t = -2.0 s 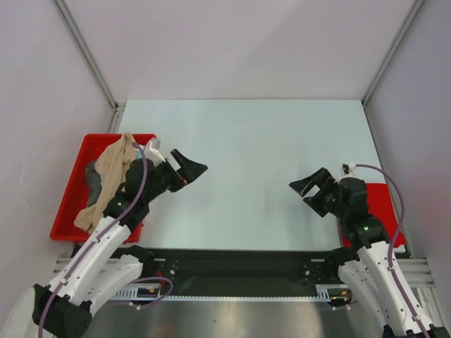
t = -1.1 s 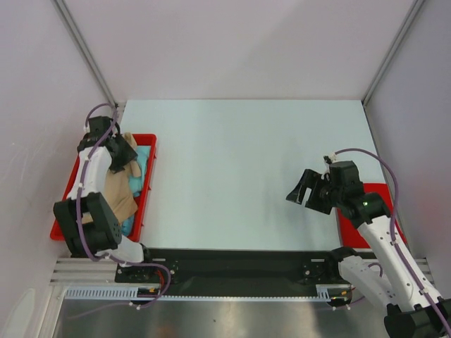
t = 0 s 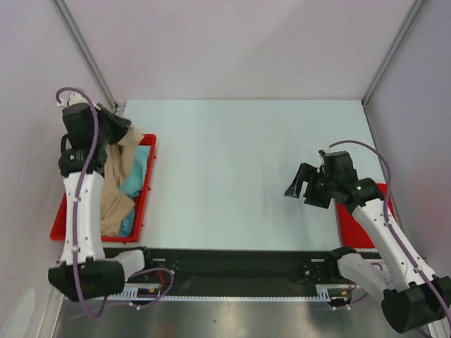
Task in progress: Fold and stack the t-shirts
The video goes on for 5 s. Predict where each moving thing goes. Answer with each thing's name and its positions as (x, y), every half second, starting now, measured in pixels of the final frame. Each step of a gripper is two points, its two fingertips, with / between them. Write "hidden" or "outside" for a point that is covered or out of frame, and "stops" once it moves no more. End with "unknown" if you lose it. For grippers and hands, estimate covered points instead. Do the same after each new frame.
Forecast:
tan t-shirt: (113, 182) (160, 134) (213, 157) (232, 178) (230, 179) (229, 180) (228, 178) (231, 162) (248, 157) (265, 161) (271, 189)
robot's left gripper: (129, 121)/(129, 121) (148, 51)/(148, 51) (188, 53)/(188, 53) (210, 117)/(210, 117) (207, 117)/(207, 117) (204, 121)/(204, 121) (190, 111)/(190, 111) (161, 80)/(161, 80) (151, 85)/(151, 85) (151, 122)/(151, 122) (164, 141)/(164, 141)
robot's right gripper: (286, 193)/(304, 201) (285, 192)/(303, 199) (283, 193)/(300, 201) (261, 211)/(278, 214) (259, 210)/(272, 211) (263, 208)/(263, 208) (271, 179)/(271, 179) (298, 141)/(298, 141) (324, 113)/(324, 113) (400, 113)/(400, 113) (329, 87)/(329, 87)

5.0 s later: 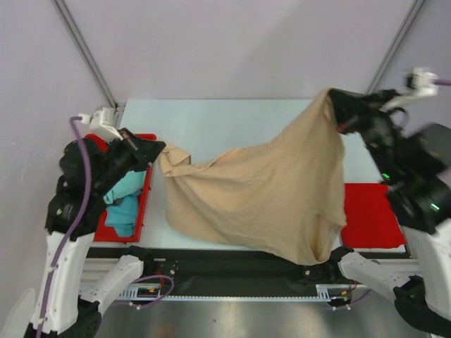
tan t-shirt: (271, 192) (248, 169) (247, 168) (247, 168) (247, 168) (247, 168) (247, 167) (251, 162) (254, 157) stops
robot's left gripper: (164, 141)/(164, 141) (175, 130)/(181, 127) (172, 164)/(192, 159) (172, 200)/(189, 197) (172, 200)/(187, 196) (181, 198)/(181, 198) (172, 198)/(172, 198) (173, 159)/(173, 159) (167, 161)/(184, 158) stops
robot's right gripper: (328, 87)/(328, 87) (311, 66)/(320, 68) (300, 127)/(314, 132) (298, 200)/(307, 205) (298, 206)/(311, 214) (304, 210)/(304, 210) (309, 203)/(309, 203) (306, 165)/(307, 165) (306, 169)/(311, 173) (302, 182)/(309, 187) (304, 188)/(312, 192)

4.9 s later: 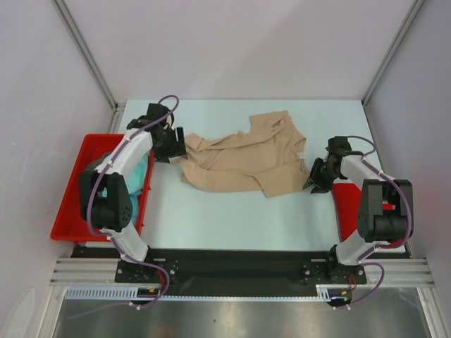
tan t-shirt: (254, 157) (254, 157) (253, 157) (254, 158) (258, 160) (259, 161) (259, 161) (259, 161) (259, 161) (259, 161) (263, 154)
robot's left gripper: (170, 161)/(186, 158) (170, 161)/(185, 158) (168, 163)/(179, 160) (165, 164)/(181, 160) (168, 174)/(184, 170) (193, 157)/(198, 156) (194, 152)/(201, 151) (197, 153)/(203, 153) (198, 156)/(203, 156) (200, 160)/(200, 160) (192, 133)/(192, 133)
robot's right gripper: (304, 187)/(311, 191) (306, 187)/(312, 190) (306, 187)/(310, 188) (315, 184)/(315, 184) (344, 192)/(344, 192) (334, 195)/(334, 195) (331, 194)/(331, 194) (330, 193)/(330, 193) (330, 193)/(330, 193) (329, 192)/(329, 192) (339, 152)/(339, 152)

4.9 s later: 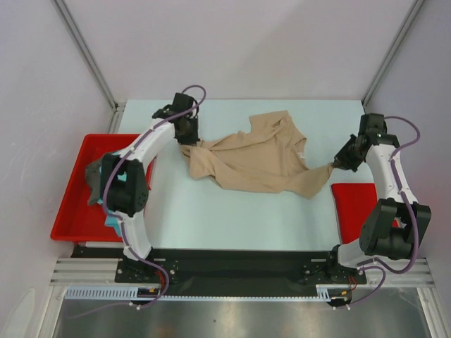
tan t-shirt: (259, 158) (275, 140) (278, 123) (298, 138) (287, 146) (263, 147) (273, 162) (265, 192) (258, 192) (254, 175) (257, 165)
robot's left gripper: (196, 145)/(196, 145) (184, 121)/(184, 121) (167, 110)/(167, 110) (133, 126)/(133, 126) (111, 136)/(111, 136) (102, 118)/(102, 118) (66, 156)/(66, 156) (86, 146)/(86, 146) (157, 144)/(157, 144) (160, 127)/(160, 127) (165, 124)/(165, 124)
robot's right gripper: (334, 166)/(334, 166) (364, 120)/(364, 120) (410, 52)/(410, 52) outside outside outside outside (450, 45)/(450, 45) (335, 81)/(335, 81) (310, 84)/(310, 84) (315, 73)/(315, 73)

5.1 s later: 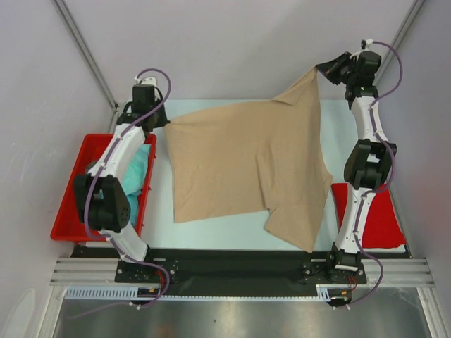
tan t-shirt: (259, 163) (236, 107) (246, 165) (257, 201) (254, 182) (252, 175) (252, 179) (255, 189) stops
robot's left gripper: (163, 119)/(163, 119) (117, 91)/(117, 91) (1, 155)/(1, 155) (111, 124)/(111, 124) (156, 138)/(156, 138) (165, 124)/(165, 124) (166, 134)/(166, 134) (163, 155)/(163, 155) (167, 166)/(167, 166) (167, 171)/(167, 171) (167, 157)/(167, 157)
robot's right gripper: (317, 66)/(317, 66) (367, 17)/(367, 17) (444, 65)/(444, 65) (371, 51)/(371, 51) (317, 87)/(317, 87) (303, 78)/(303, 78) (308, 100)/(308, 100) (322, 133)/(322, 133) (325, 149)/(325, 149) (326, 161)/(326, 161) (325, 143)/(325, 143)

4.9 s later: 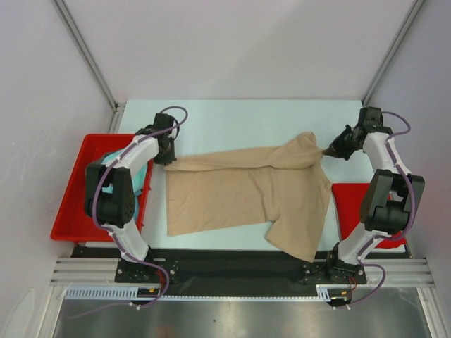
tan t-shirt: (255, 192) (252, 184) (252, 176) (253, 182) (254, 187) (255, 190) stops
robot's left gripper: (167, 164)/(167, 164) (166, 136)/(166, 136) (165, 131)/(165, 131) (165, 145)/(165, 145) (164, 155)/(164, 155) (165, 164)/(165, 164) (165, 167)/(165, 167) (162, 170)/(168, 169) (170, 162)/(171, 162) (177, 167)/(179, 166) (176, 169)/(178, 168)
robot's right gripper: (325, 153)/(325, 153) (320, 120)/(320, 120) (315, 92)/(315, 92) (316, 113)/(316, 113) (323, 124)/(323, 124) (324, 139)/(324, 139) (324, 146)/(324, 146) (323, 159)/(323, 159) (322, 160)/(322, 160) (321, 163)/(321, 163) (319, 175)/(319, 175)

